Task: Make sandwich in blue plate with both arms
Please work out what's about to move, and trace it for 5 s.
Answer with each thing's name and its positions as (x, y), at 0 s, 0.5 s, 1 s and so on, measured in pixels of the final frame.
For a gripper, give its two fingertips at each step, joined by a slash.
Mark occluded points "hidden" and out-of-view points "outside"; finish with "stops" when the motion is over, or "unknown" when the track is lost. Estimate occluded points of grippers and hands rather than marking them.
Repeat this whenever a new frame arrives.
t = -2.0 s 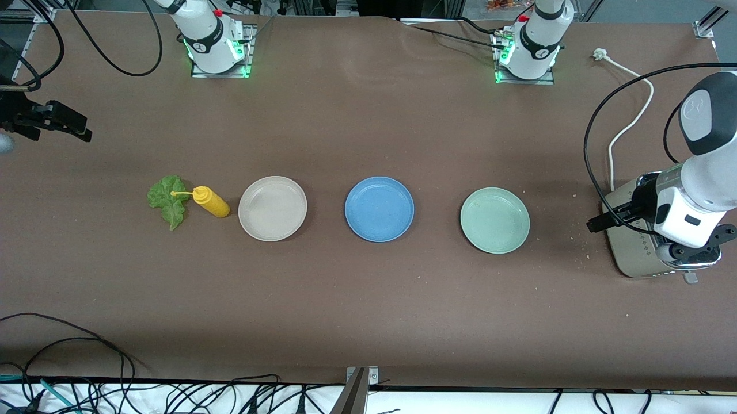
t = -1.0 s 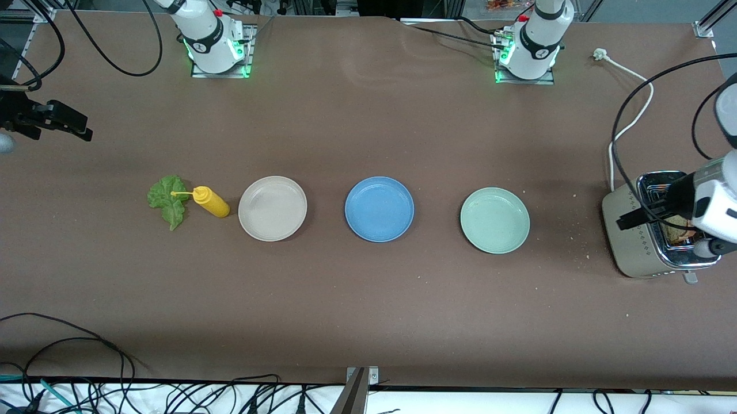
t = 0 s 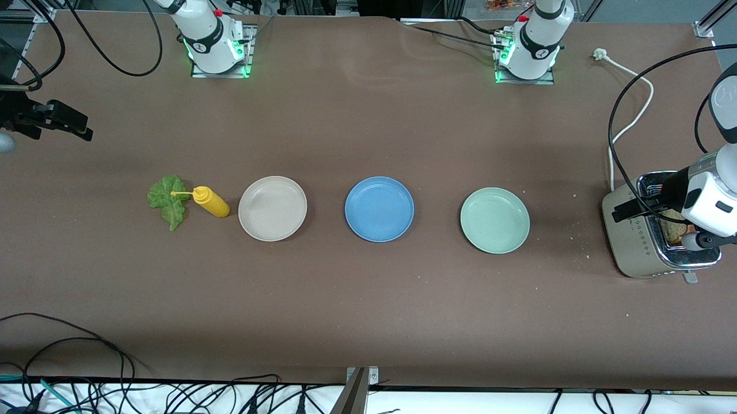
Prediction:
robot's left gripper: (615, 217)/(654, 208) (614, 216)/(653, 207) (614, 216)/(653, 207) (614, 216)/(652, 207) (614, 216)/(652, 207) (615, 216)/(654, 206) (616, 216)/(654, 206) (616, 216)/(655, 206) (652, 213)/(692, 205) (688, 220)/(731, 215) (667, 230)/(707, 227)

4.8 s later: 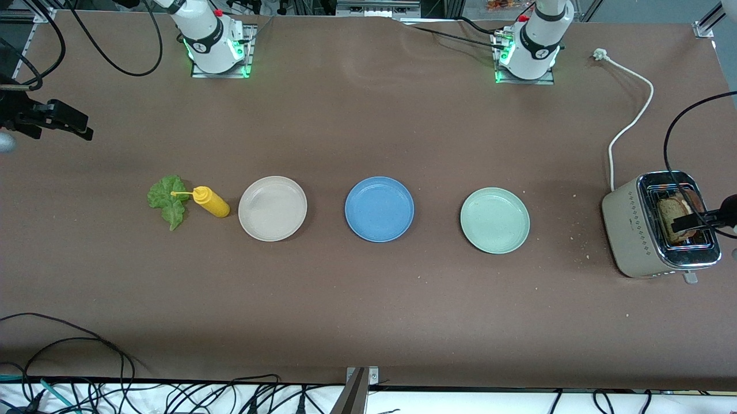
toasted bread slice: (673, 219) (673, 219) (673, 219) (673, 219) (673, 219) (673, 219) (671, 218) (670, 217) (671, 217) (668, 215) (646, 207)
robot's left gripper: (675, 228)/(716, 223) (663, 230)/(702, 227) (660, 228)/(698, 225) (657, 230)/(695, 227) (654, 230)/(692, 229) (648, 229)/(686, 227) (651, 226)/(678, 225) (663, 225)/(671, 224) (666, 224)/(670, 224) (680, 219)/(685, 219) (681, 202)/(686, 201)

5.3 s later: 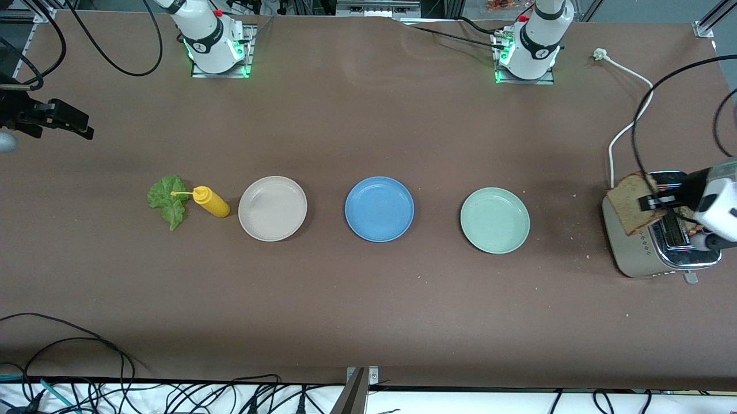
toasted bread slice: (634, 204) (547, 207) (462, 214) (418, 216) (394, 216) (379, 215) (378, 215) (379, 213) (381, 211) stops
robot's left gripper: (643, 204)/(647, 203) (554, 208)/(557, 206) (470, 219)/(473, 217) (414, 216)/(417, 214) (395, 213)/(397, 212) (383, 211)/(385, 209) (382, 211)/(384, 209) (381, 213)/(387, 207) (378, 213)/(392, 200) (386, 199)/(404, 189) (399, 190)/(419, 181)
robot's right gripper: (42, 133)/(89, 135) (42, 133)/(89, 135) (42, 133)/(89, 135) (42, 133)/(89, 135) (42, 133)/(89, 135) (53, 136)/(98, 139) (57, 138)/(102, 141) (67, 142)/(111, 144) (86, 153)/(127, 155) (73, 167)/(115, 169) (66, 176)/(109, 175)

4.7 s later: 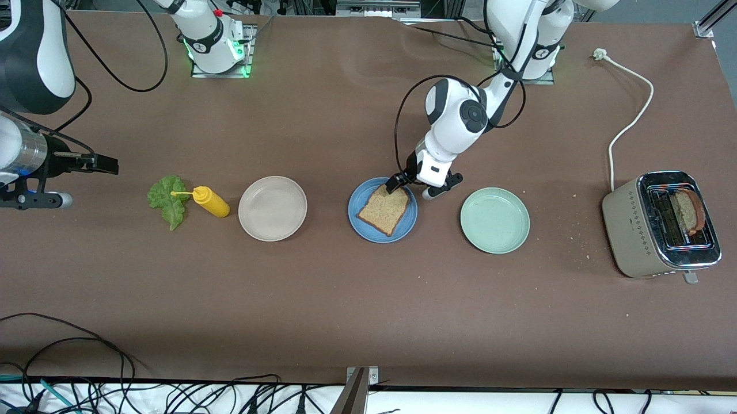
green lettuce leaf: (169, 200) (169, 200) (169, 200) (169, 200) (169, 199) (162, 201) (138, 198) (120, 185) (179, 182) (278, 192) (355, 194)
robot's left gripper: (387, 191)/(406, 182) (428, 190)/(451, 182) (487, 202)/(516, 192) (541, 209)/(571, 191) (595, 192)/(627, 171) (646, 188)/(681, 169) (648, 191)/(685, 173) (656, 197)/(692, 178) (691, 198)/(728, 177) (688, 200)/(726, 180) (681, 192)/(723, 177)
robot's right gripper: (71, 168)/(114, 170) (67, 185)/(108, 182) (109, 194)/(144, 189) (135, 203)/(166, 197) (152, 204)/(174, 199) (160, 206)/(163, 205) (138, 201)/(140, 201) (107, 180)/(109, 180) (184, 179)/(186, 179) (278, 195)/(280, 195) (356, 193)/(358, 194)

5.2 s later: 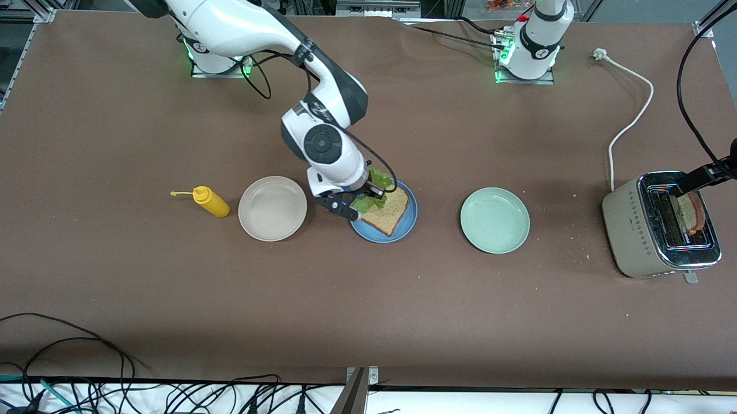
green lettuce leaf: (372, 192) (382, 197) (384, 205) stops
robot's left gripper: (674, 192)/(716, 178) (675, 192)/(718, 181) (687, 189)/(731, 180) (632, 197)/(672, 193) (651, 198)/(690, 191) (666, 199)/(704, 191) (644, 201)/(683, 195) (644, 200)/(686, 195) stops
robot's right gripper: (367, 192)/(369, 193) (372, 198)/(374, 199) (359, 201)/(379, 210) (320, 204)/(350, 217) (229, 204)/(267, 208) (157, 187)/(199, 183) (104, 175)/(141, 166) (108, 182)/(131, 164) (151, 201)/(161, 175) (184, 213)/(189, 183) (203, 212)/(207, 182)

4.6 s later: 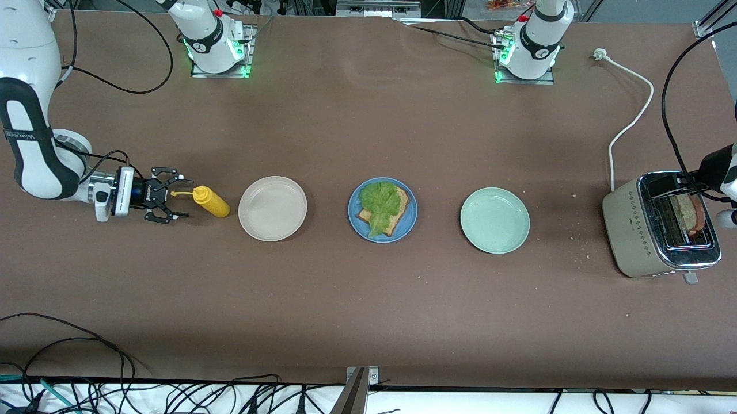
yellow mustard bottle: (210, 201) (210, 201) (210, 201) (209, 202) (202, 212) (227, 218) (270, 220) (296, 212) (306, 200) (323, 191) (314, 192)
robot's left gripper: (645, 196)/(687, 190) (646, 195)/(687, 189) (651, 194)/(694, 188) (653, 194)/(696, 188) stops
robot's right gripper: (189, 213)/(193, 183) (206, 212)/(210, 182) (213, 214)/(217, 185) (221, 209)/(222, 196) (212, 217)/(212, 209) (222, 216)/(222, 214) (259, 219)/(259, 217) (289, 212)/(289, 210) (305, 204)/(306, 202) (317, 194)/(317, 192) (313, 195)/(313, 193)

